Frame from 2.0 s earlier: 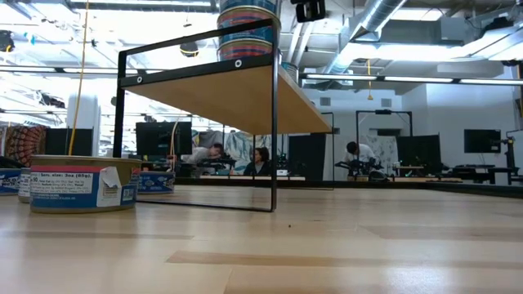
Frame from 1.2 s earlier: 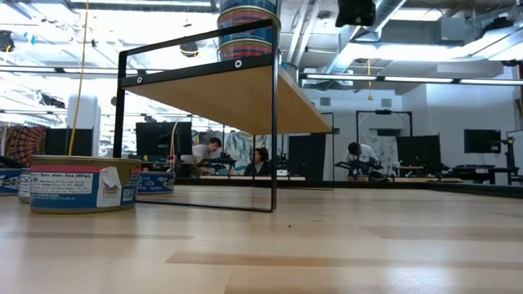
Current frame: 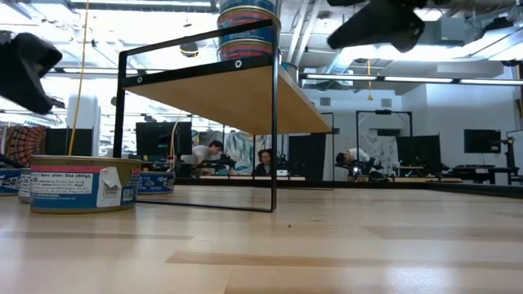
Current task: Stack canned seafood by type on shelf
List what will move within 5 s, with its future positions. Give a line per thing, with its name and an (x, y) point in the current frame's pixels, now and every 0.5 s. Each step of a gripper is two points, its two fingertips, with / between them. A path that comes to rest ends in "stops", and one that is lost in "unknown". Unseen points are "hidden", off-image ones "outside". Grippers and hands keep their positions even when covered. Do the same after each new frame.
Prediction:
blue and pink salmon can: (85, 184) (105, 186) (182, 191) (200, 192) (302, 195) (345, 195) (345, 195) (378, 171) (378, 163) (360, 167) (360, 167)
robot's left gripper: (50, 105)/outside (69, 166)/outside (184, 149)/(112, 172) (115, 158)/(67, 174) (232, 171)/(219, 188) (221, 124)/(202, 124) (213, 125)/(197, 129) (212, 127)/(196, 132) (211, 128)/(198, 132) (218, 118)/(196, 114) (204, 78)/(163, 56)
robot's right gripper: (333, 2)/(332, 42) (348, 2)/(342, 38) outside/(351, 32) outside/(362, 32) outside/(361, 34) (386, 97)/(378, 117) (375, 150)/(373, 155) (379, 171)/(376, 173) (421, 202)/(423, 197) (430, 120)/(420, 122) (399, 29)/(359, 55)

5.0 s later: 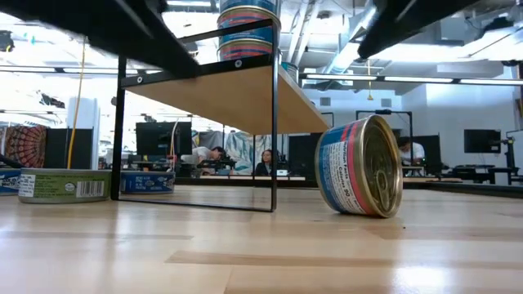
blue and pink salmon can: (360, 167) (360, 167) (360, 167) (368, 150) (391, 83) hidden hidden hidden hidden hidden hidden
robot's left gripper: (204, 78)/(163, 56) (123, 57)/(44, 26) (54, 18)/outside outside outside outside outside outside outside outside outside
robot's right gripper: (399, 29)/(359, 55) (374, 85)/(330, 97) (377, 148)/(327, 147) (386, 158)/(349, 158) (385, 15)/(358, 48) outside outside outside outside outside outside

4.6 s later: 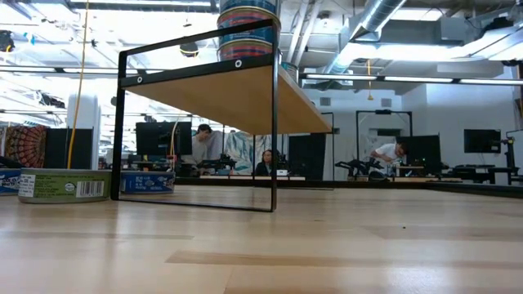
robot's left gripper: outside outside outside outside outside outside outside outside outside (51, 85)/(13, 67) (59, 143)/(48, 138)
robot's right gripper: outside outside outside outside outside outside outside outside outside outside/(294, 6) (312, 46)/(304, 81)

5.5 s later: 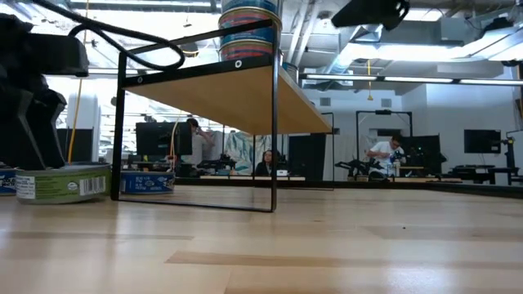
green tuna can: (63, 184) (43, 187) (33, 188) (32, 188) (26, 183) (11, 168) (7, 177) (3, 185) (7, 187) (13, 182) (18, 170)
robot's left gripper: (47, 178)/(25, 186) (32, 160)/(0, 165) (25, 149)/outside outside outside outside outside outside outside outside (15, 176)/(15, 176)

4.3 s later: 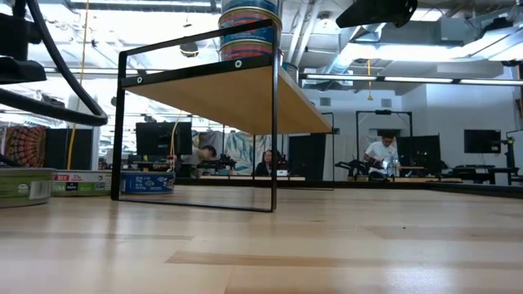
green tuna can: (11, 187) (16, 175) (20, 163) (26, 161) (32, 160) (40, 160) (51, 160) (58, 161) (20, 158) (26, 158) (36, 158)
robot's left gripper: outside (10, 176)/(10, 176) outside outside outside (67, 101)/(18, 101) (96, 114)/(56, 115) (94, 128)/(54, 133) (51, 100)/outside (47, 80)/(6, 70) (50, 137)/outside

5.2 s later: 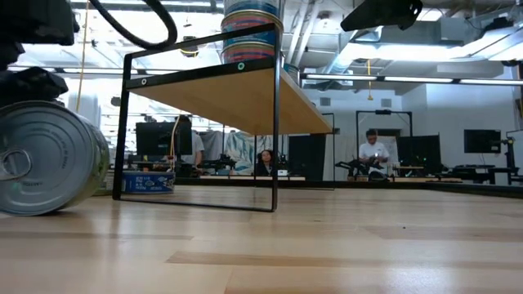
green tuna can: (41, 158) (34, 154) (106, 49) hidden hidden hidden hidden hidden (348, 7) (322, 34) (307, 39)
robot's left gripper: (46, 164)/outside (52, 154)/(23, 155) (121, 22)/outside outside outside outside outside outside outside outside outside
robot's right gripper: outside/(343, 28) outside/(344, 28) outside/(338, 41) outside outside outside outside outside outside/(369, 4) (324, 26)/(330, 41) (318, 37)/(320, 54)

